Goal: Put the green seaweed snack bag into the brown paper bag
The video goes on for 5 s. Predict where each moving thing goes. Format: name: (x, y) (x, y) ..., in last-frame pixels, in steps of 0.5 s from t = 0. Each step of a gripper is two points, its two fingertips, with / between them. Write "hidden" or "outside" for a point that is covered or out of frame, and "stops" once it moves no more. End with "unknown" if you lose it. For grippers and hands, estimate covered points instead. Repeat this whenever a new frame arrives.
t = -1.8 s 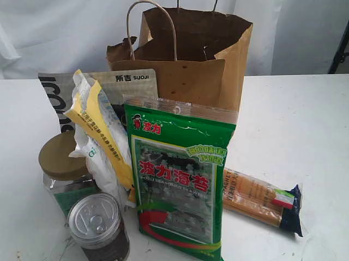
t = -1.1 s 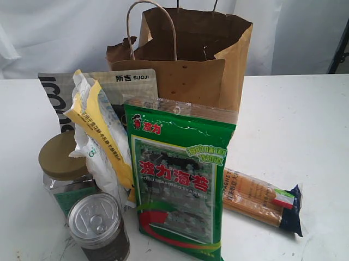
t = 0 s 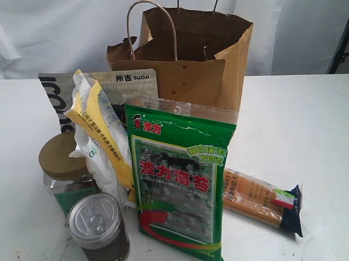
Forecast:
green seaweed snack bag: (178, 176) (178, 176) (178, 176) (178, 176) (178, 176) (178, 176) (178, 176) (173, 181) (176, 173) (180, 165) (193, 122)
robot's right gripper: outside outside outside outside (307, 134)/(312, 133) (224, 112)/(266, 105) (179, 164)/(217, 141) (174, 193)/(201, 166) (171, 204)/(194, 181) (194, 181)/(196, 178) (210, 152)/(212, 150)

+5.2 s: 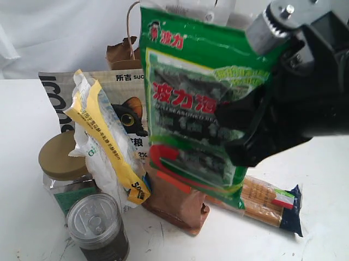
green seaweed snack bag: (201, 101) (278, 39) (278, 11) (240, 3) (225, 6) (210, 9) (200, 15) (195, 27) (194, 42) (194, 67) (194, 93)
brown paper bag: (182, 79) (182, 79) (182, 79) (182, 79) (182, 79) (182, 79) (182, 79) (183, 80) (185, 80) (190, 81) (194, 81)
robot's right gripper: (220, 118)/(222, 117) (301, 22)/(304, 20) outside outside outside outside (213, 9)/(215, 7) (205, 36)/(207, 35) (203, 40)/(207, 37) (191, 43)/(221, 26) outside

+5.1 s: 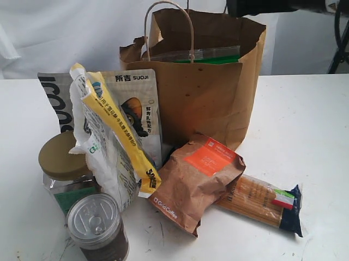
robot's right gripper: outside outside (294, 45)/(294, 45) outside outside outside outside outside stops

